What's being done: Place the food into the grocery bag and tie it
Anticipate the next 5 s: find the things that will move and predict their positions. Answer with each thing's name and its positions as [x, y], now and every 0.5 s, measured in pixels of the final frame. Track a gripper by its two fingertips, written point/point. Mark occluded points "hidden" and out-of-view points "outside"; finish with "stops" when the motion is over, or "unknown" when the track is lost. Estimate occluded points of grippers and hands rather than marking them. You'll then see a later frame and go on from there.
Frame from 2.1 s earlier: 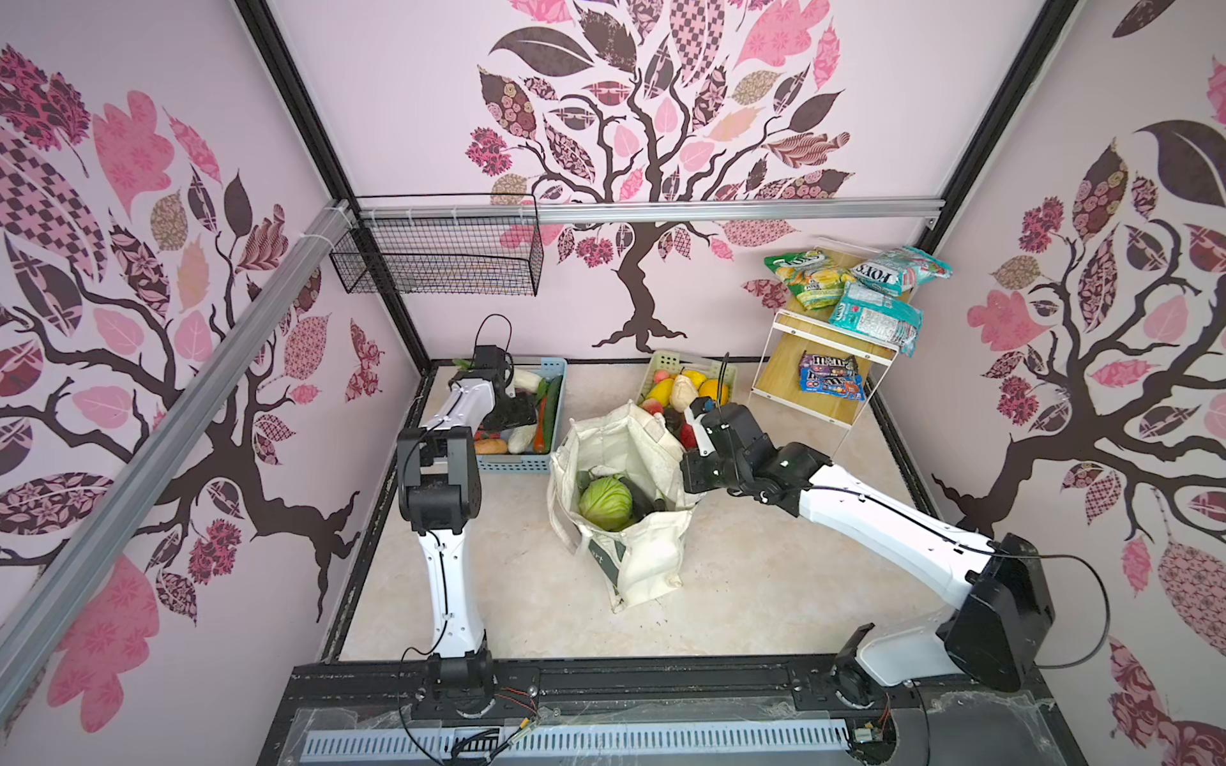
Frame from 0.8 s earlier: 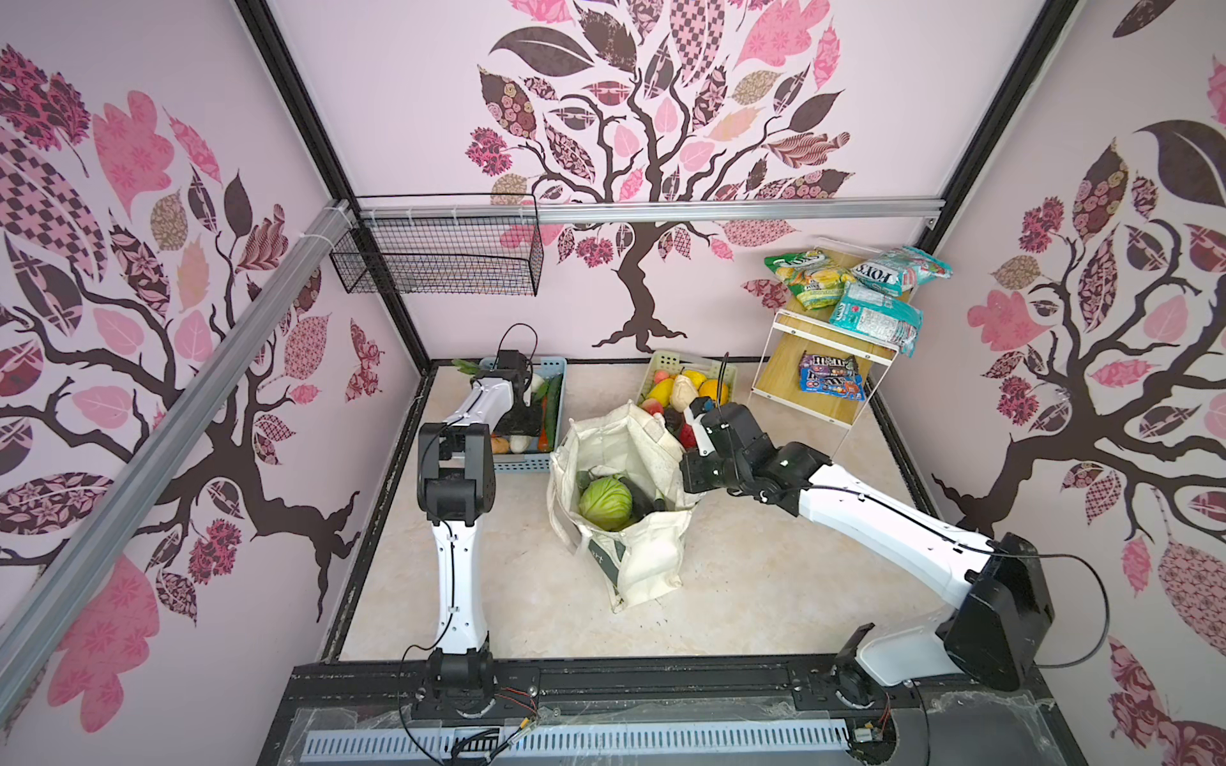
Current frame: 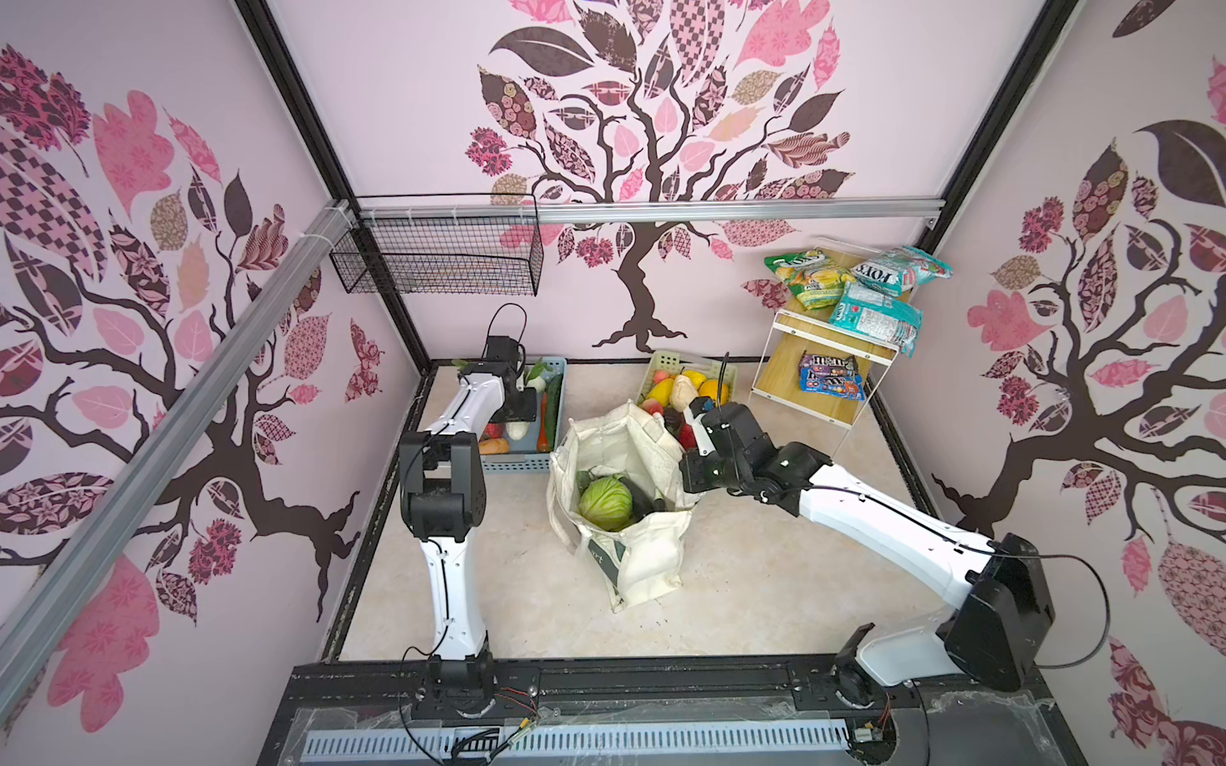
white radish with green leaves: [521, 416] [525, 398] [536, 387] [564, 386] [596, 387] [634, 427] [615, 462] [614, 478] [621, 488] [628, 500] [632, 506]
robot's left gripper: [509, 413]/[529, 412] [517, 404]/[536, 400] [534, 396]/[551, 387] [561, 386]/[576, 376] [598, 400]/[615, 393] [633, 435]/[654, 432] [612, 468]/[634, 465] [606, 487]/[629, 484] [610, 492]/[638, 489] [604, 493]/[639, 490] [589, 469]/[627, 466]

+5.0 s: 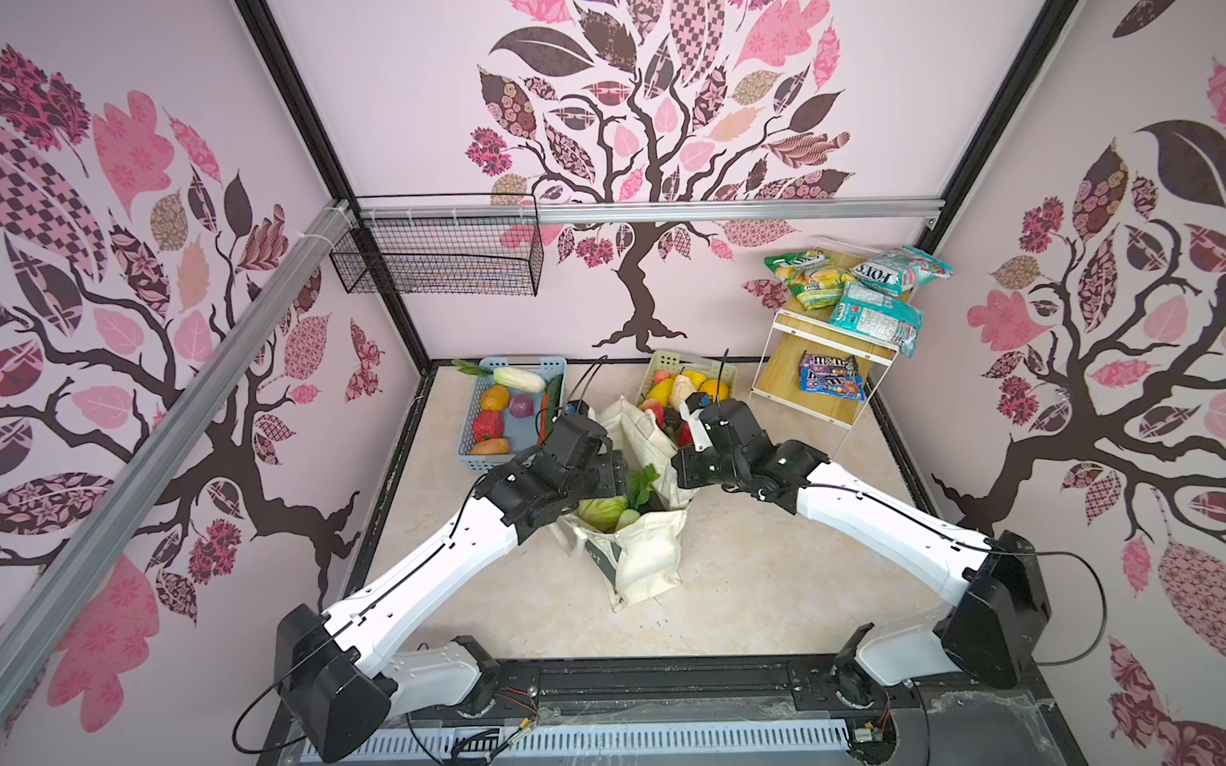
robot's left gripper: [589, 469]/[627, 466] [545, 465]/[584, 465] [543, 495]/[571, 494] [567, 490]/[571, 489] stops
robot's right gripper: [673, 461]/[674, 461] [673, 461]/[674, 461] [673, 461]/[674, 461] [669, 456]/[683, 454] [742, 412]/[771, 410] [788, 401]/[812, 397] [799, 396]/[819, 393] [797, 386]/[818, 383] [800, 387]/[823, 385] [802, 383]/[825, 380] [810, 383]/[817, 382]

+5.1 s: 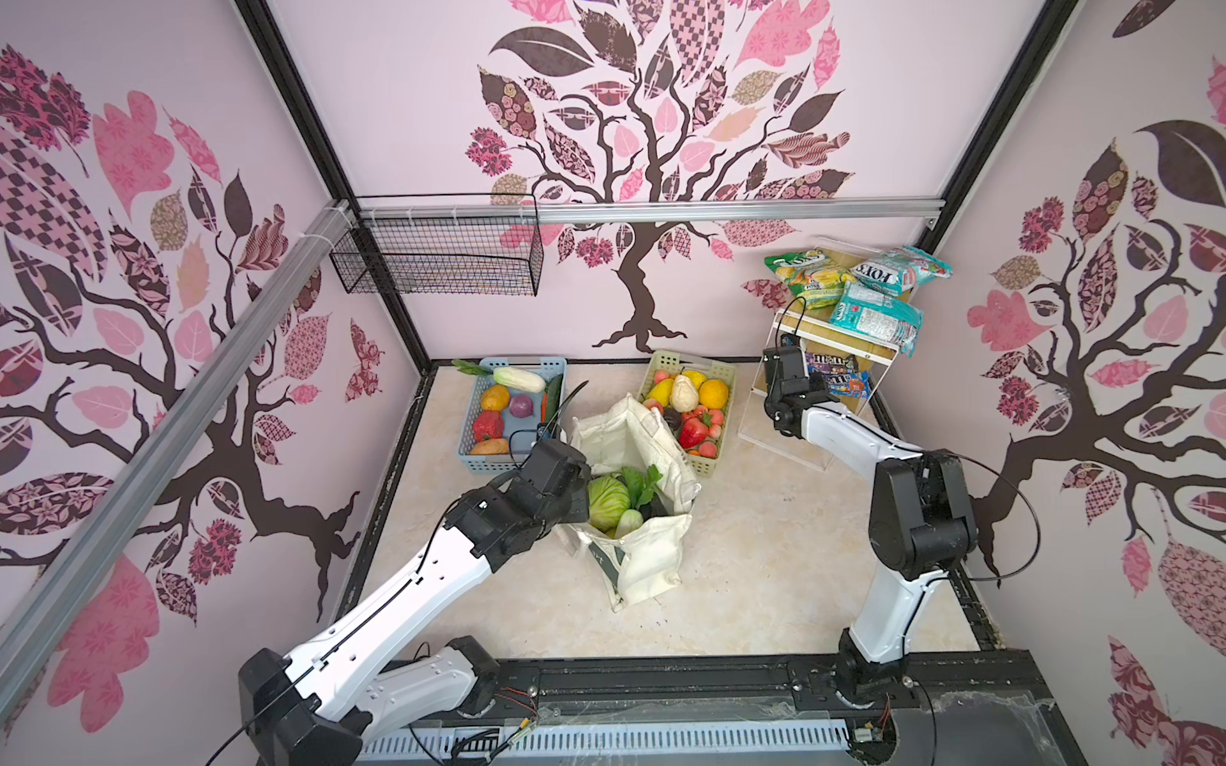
blue candy packet: [835, 385] [835, 385] hidden hidden [762, 377] [714, 386] [652, 410] [630, 441] [621, 465] [613, 471] [607, 475]
robot's right gripper: [811, 383]/[815, 383] [811, 385]/[812, 385] [789, 387]/[790, 386] [783, 380]/[784, 380] [772, 376]/[773, 376] [719, 384]/[720, 384] [658, 408]/[659, 408] [632, 448]/[632, 448] [627, 461]/[627, 461] [624, 458]/[633, 456] [634, 440]/[656, 434]

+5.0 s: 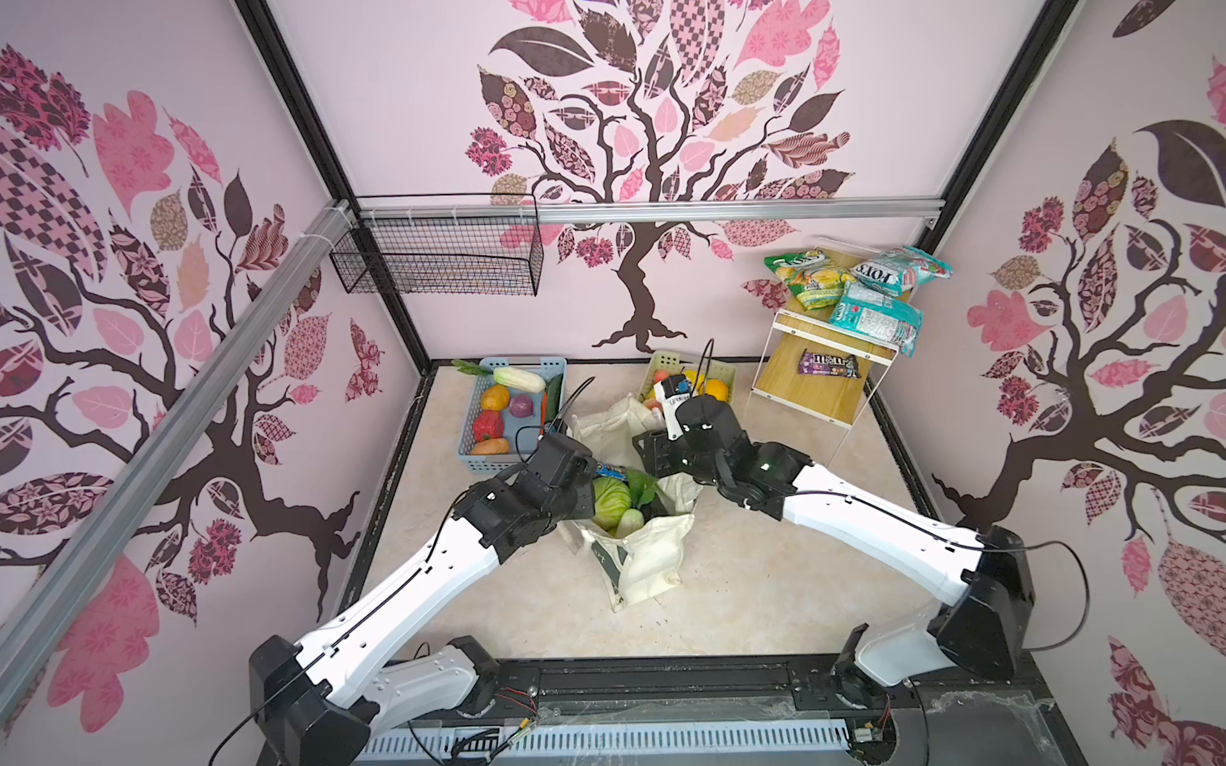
robot's left gripper: [578, 488]/[582, 488] [577, 487]/[582, 487] [577, 487]/[582, 487] [577, 486]/[582, 486] [579, 483]/[584, 482] [576, 469]/[582, 468] [561, 469]/[589, 468] [508, 463]/[540, 451] [534, 532]/[561, 514] [555, 524]/[567, 515] [556, 521]/[560, 518]
robot's right gripper: [634, 440]/[656, 434] [688, 435]/[716, 431] [677, 452]/[698, 448] [675, 459]/[679, 458] [677, 464]/[678, 464] [683, 471]/[686, 471] [691, 451]/[709, 449] [715, 448]/[739, 450] [716, 456]/[740, 458] [715, 454]/[737, 458] [692, 460]/[711, 467]

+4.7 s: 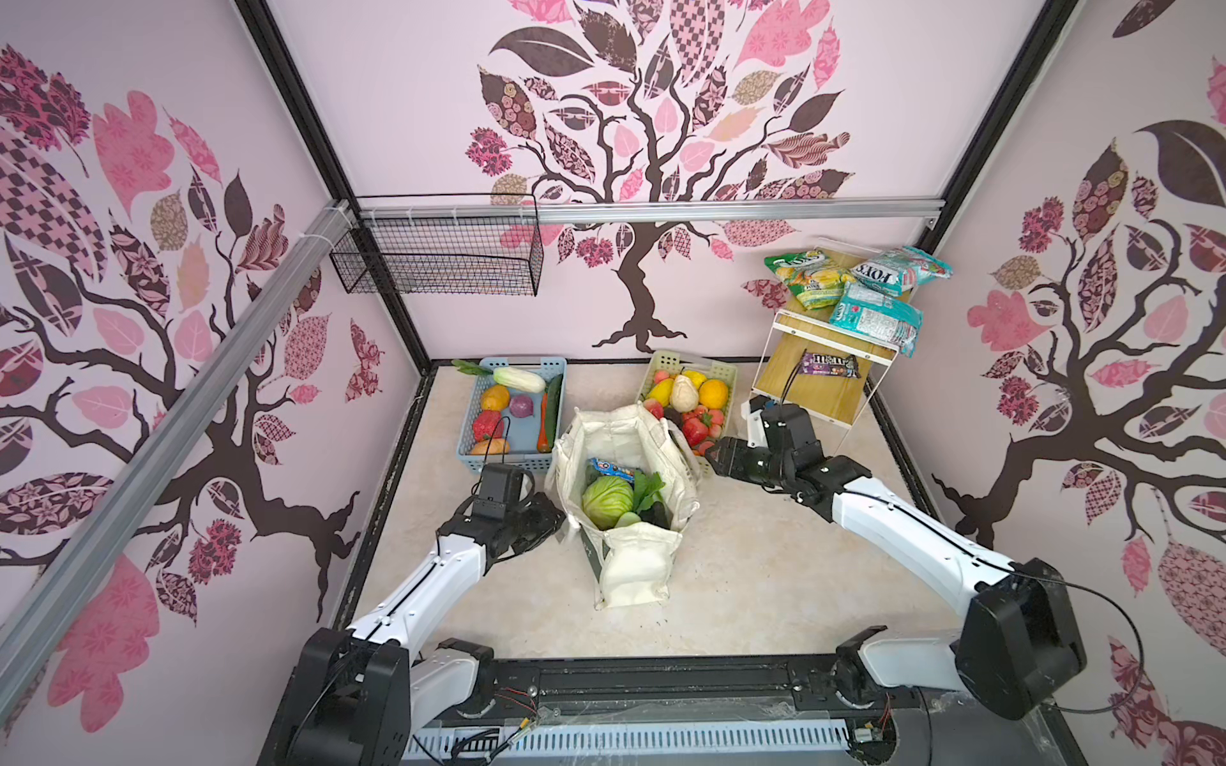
robot's left gripper: [559, 521]/[565, 516] [551, 519]/[555, 516] [532, 487]/[537, 485] [517, 423]/[524, 421] [559, 398]/[566, 396] [575, 394]/[582, 392] [615, 400]/[629, 399] [640, 412]/[665, 411] [633, 405]/[673, 407] [593, 394]/[636, 394] [591, 398]/[633, 397]
robot's right gripper: [705, 453]/[726, 459] [687, 465]/[706, 472] [693, 472]/[699, 474] [708, 408]/[715, 409] [641, 415]/[645, 413] [594, 446]/[597, 444] [604, 451]/[606, 449] [628, 446]/[629, 445] stops

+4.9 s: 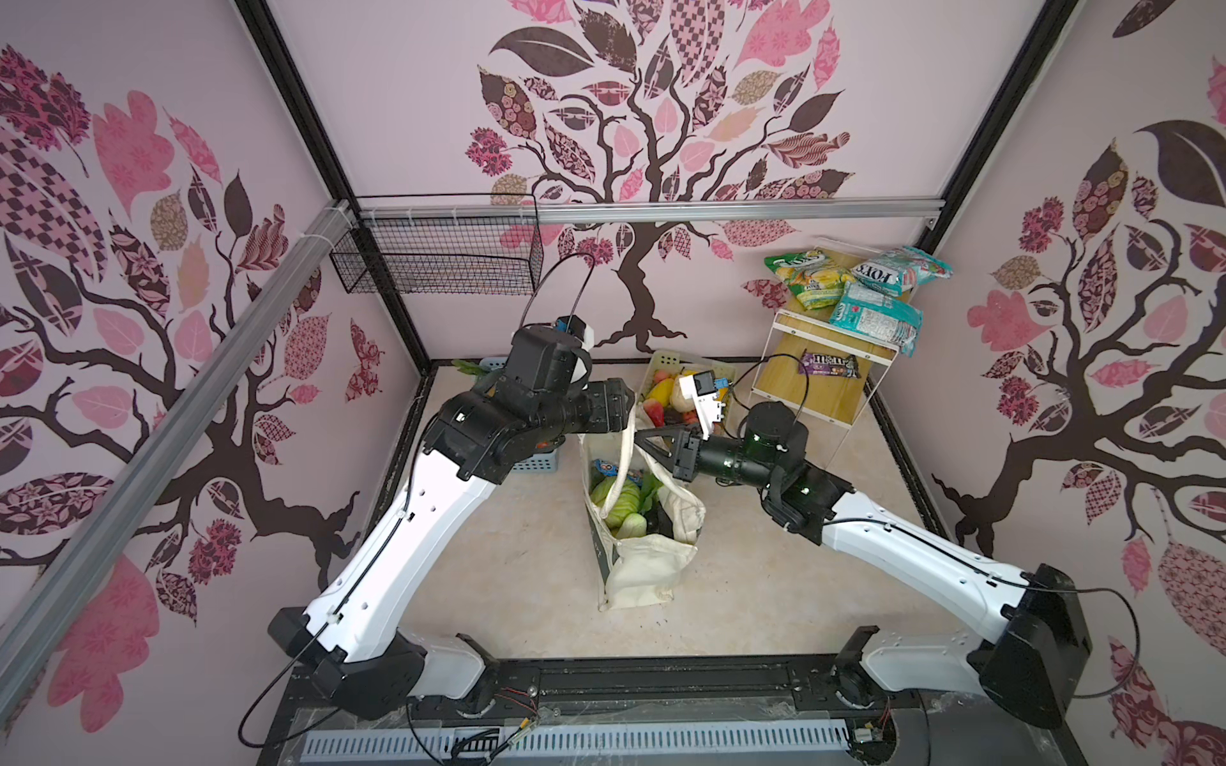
white radish with green leaves: [640, 515] [640, 515] [640, 515] [640, 515] [640, 515] [639, 516] [638, 517] [638, 518] [637, 519] [636, 522] [628, 537]
robot's left gripper: [590, 398]/[632, 397] [559, 404]/[602, 401] [590, 406]/[629, 403] [582, 404]/[627, 403] [578, 403]/[619, 401] [580, 426]/[619, 421] [601, 436]/[623, 433] [612, 433]/[620, 432] [617, 436]/[625, 436] [630, 438]/[638, 438] [641, 425]/[649, 424]
robot's right gripper: [634, 438]/[635, 437] [629, 443]/[630, 443] [626, 447]/[627, 446] [626, 448]/[627, 447] [626, 448]/[627, 447] [612, 466]/[613, 465] [611, 460]/[612, 459] [637, 451]/[645, 444] [644, 466]/[652, 456] [622, 496]/[620, 475] [601, 504]/[594, 469]

